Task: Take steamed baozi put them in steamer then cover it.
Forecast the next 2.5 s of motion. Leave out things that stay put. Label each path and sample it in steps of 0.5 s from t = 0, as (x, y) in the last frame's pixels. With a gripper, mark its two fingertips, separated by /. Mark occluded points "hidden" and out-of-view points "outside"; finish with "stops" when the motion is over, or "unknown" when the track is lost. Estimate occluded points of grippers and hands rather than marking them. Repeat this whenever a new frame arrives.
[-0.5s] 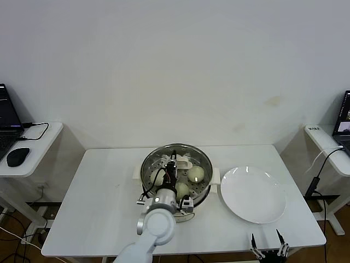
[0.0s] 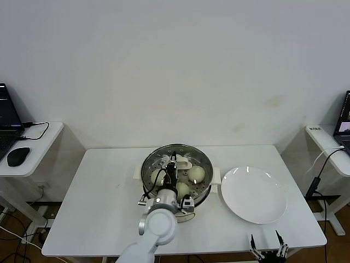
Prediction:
robot's left gripper: (175, 152)/(175, 153) (174, 150)/(176, 159) (155, 157)/(169, 173) (109, 176)/(135, 183) (101, 214)/(126, 213) (102, 228)/(126, 226)
robot's right gripper: (276, 231)/(253, 235) (274, 232)/(251, 235) (274, 232)/(251, 236) (270, 227)/(246, 231) (260, 225)/(237, 229) (252, 227)/(229, 231)

